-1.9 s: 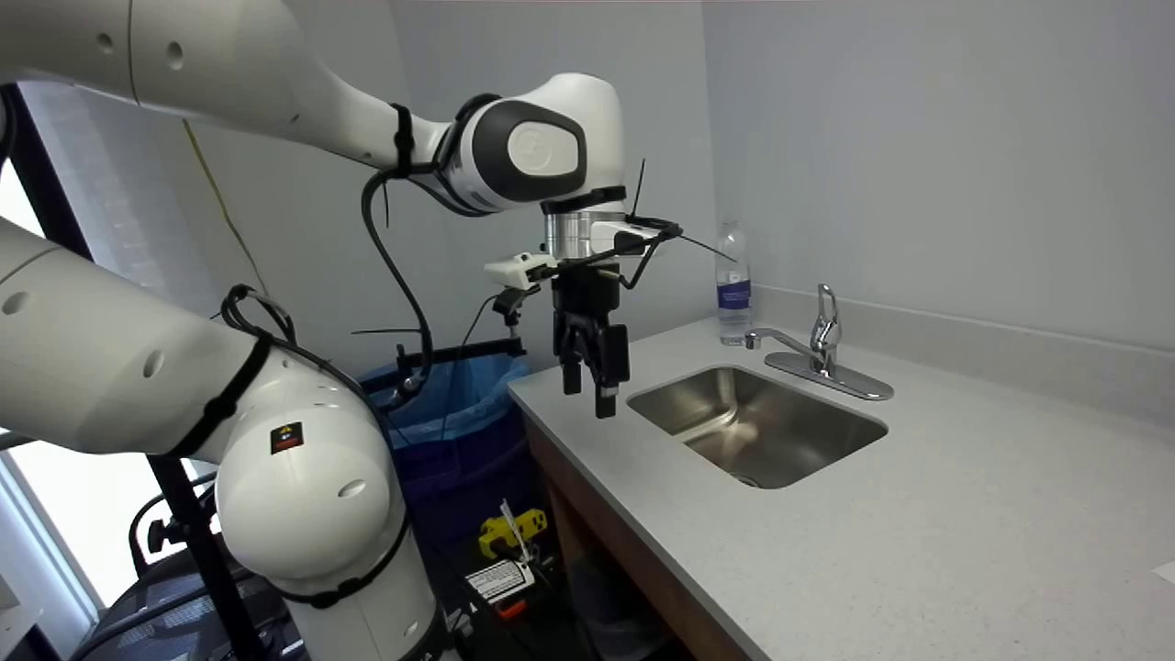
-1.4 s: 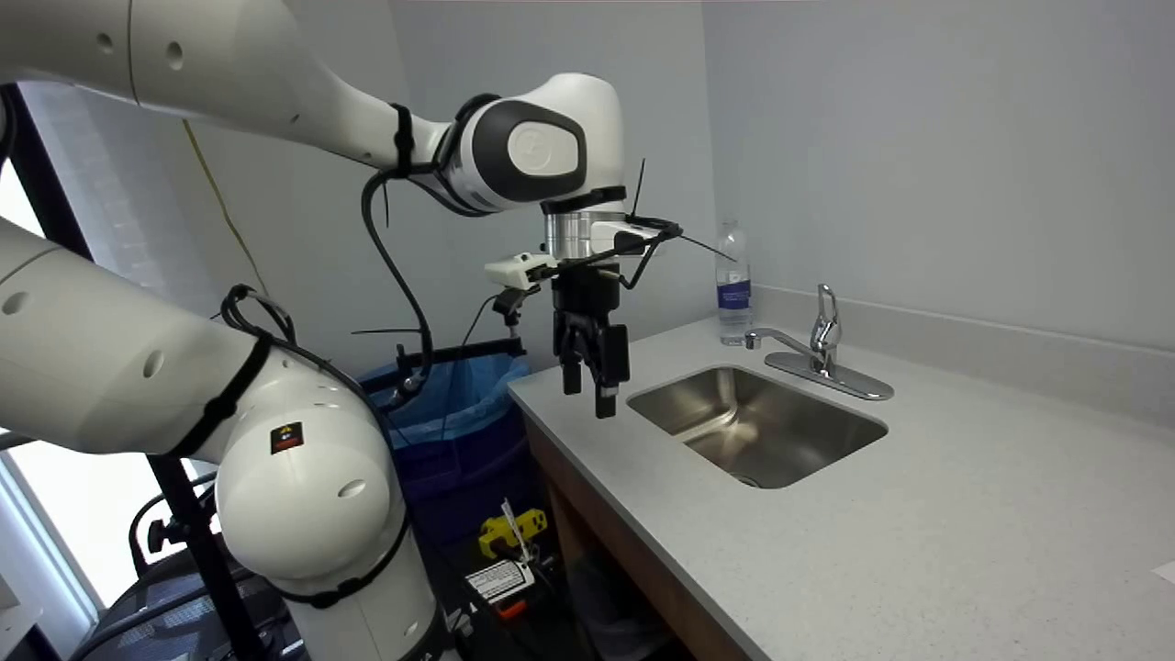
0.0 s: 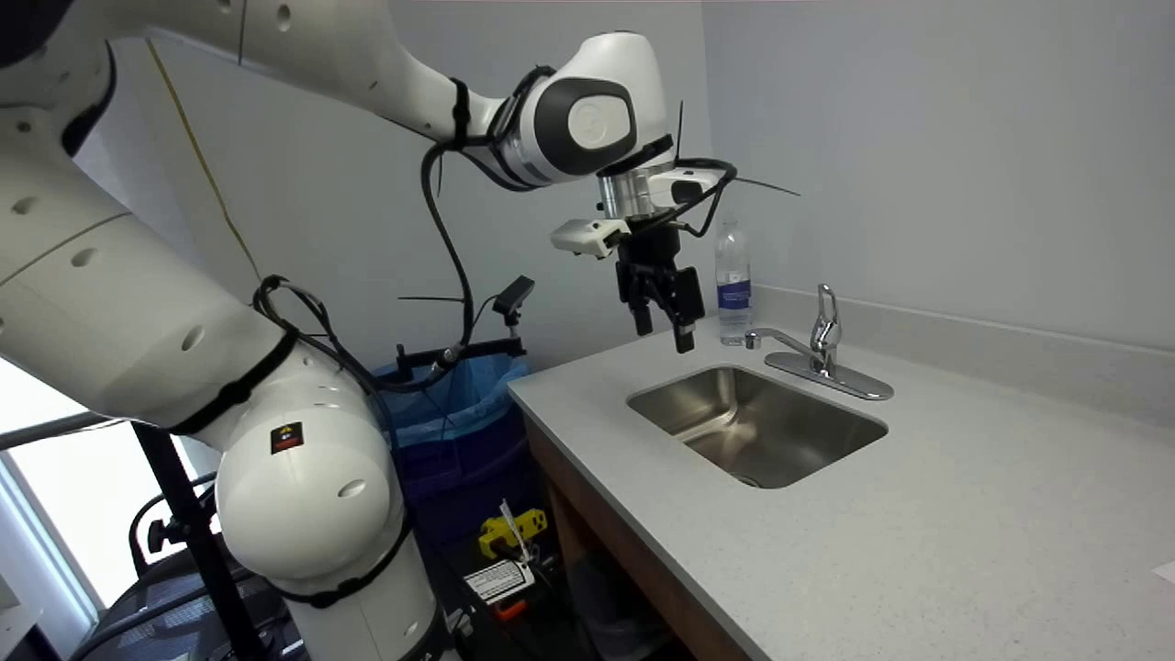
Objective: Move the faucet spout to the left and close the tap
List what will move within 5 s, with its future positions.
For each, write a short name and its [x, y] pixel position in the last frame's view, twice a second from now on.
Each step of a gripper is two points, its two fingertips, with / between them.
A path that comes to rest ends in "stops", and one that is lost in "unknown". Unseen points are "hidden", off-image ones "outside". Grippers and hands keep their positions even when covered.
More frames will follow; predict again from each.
gripper: [685, 349]/[648, 334] [729, 339]/[689, 324] [733, 340]/[694, 325] [743, 343]/[703, 326] [758, 343]/[724, 324] [798, 329]/[768, 309] [803, 344]/[784, 331] [793, 345]/[791, 344] [794, 348]/[794, 348] [780, 343]/[779, 343] [756, 336]/[756, 336]

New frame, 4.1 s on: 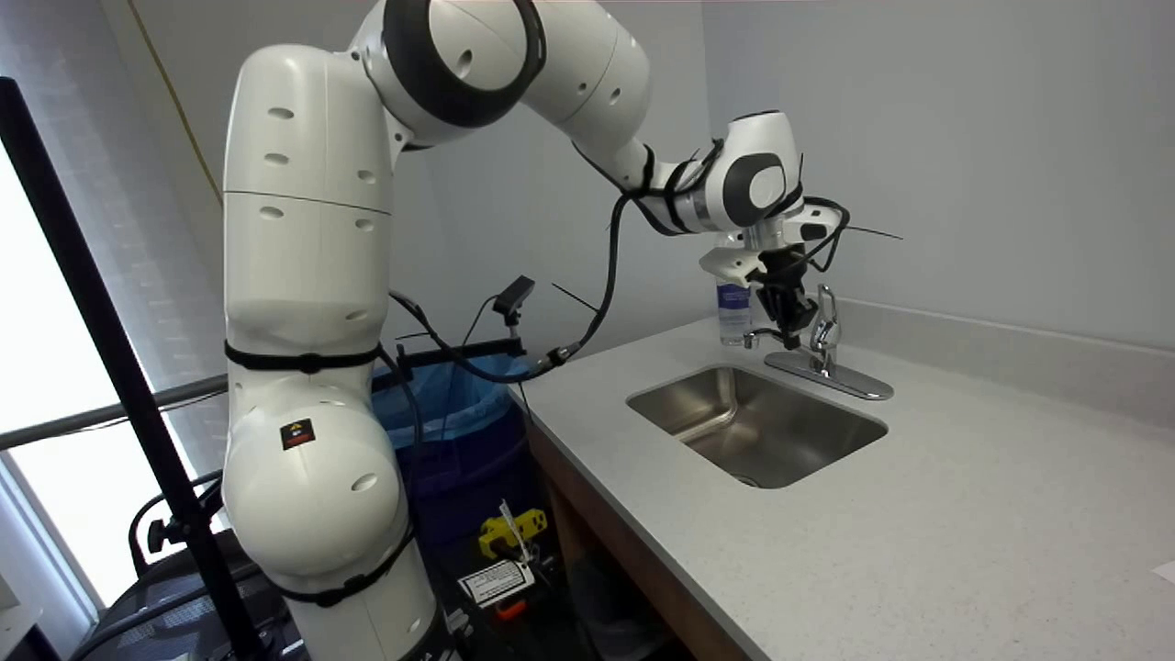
gripper: [793, 347]/[792, 347] [772, 341]/[772, 341] [752, 334]/[752, 333] [742, 317]/[742, 317] [742, 293]/[742, 293] [756, 284]/[755, 284] [794, 263]/[794, 263] [823, 266]/[822, 266] [831, 270]/[831, 270] [831, 288]/[831, 288] [825, 302]/[824, 302]

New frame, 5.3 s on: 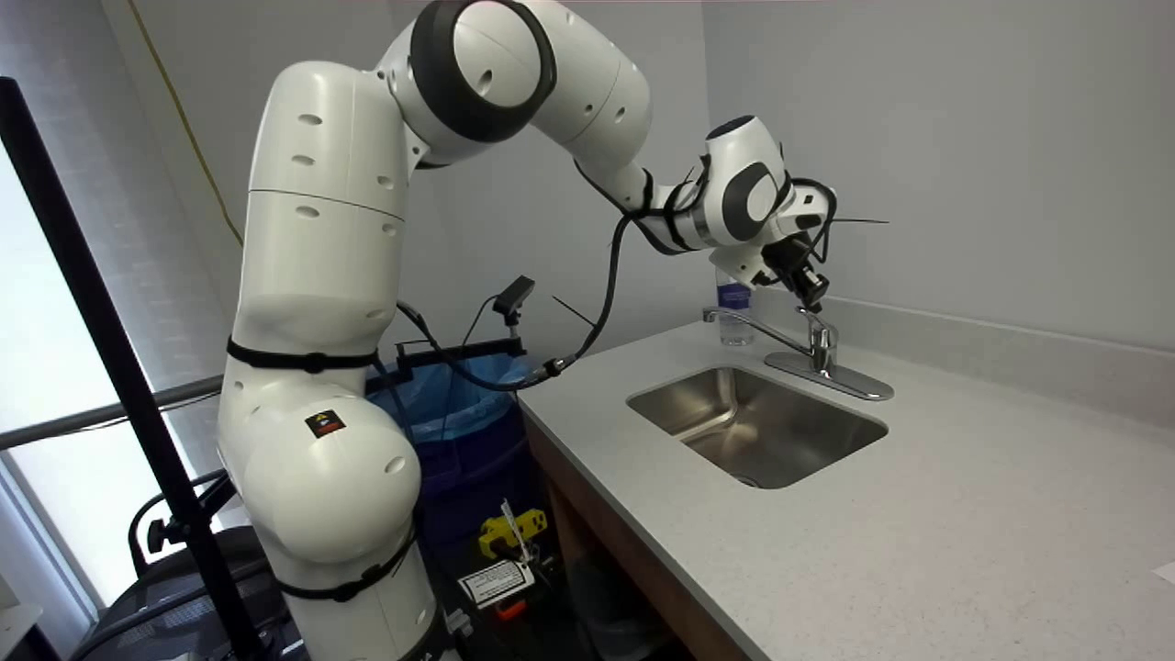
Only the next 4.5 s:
gripper: [814, 310]/[814, 310] [799, 321]/[799, 320] [801, 319]/[801, 318] [818, 294]/[817, 294] [808, 277]/[807, 277] [781, 271]/[781, 271] [778, 263]/[777, 262] [785, 264]/[761, 251] [787, 259]/[746, 237] [782, 263]/[742, 239]

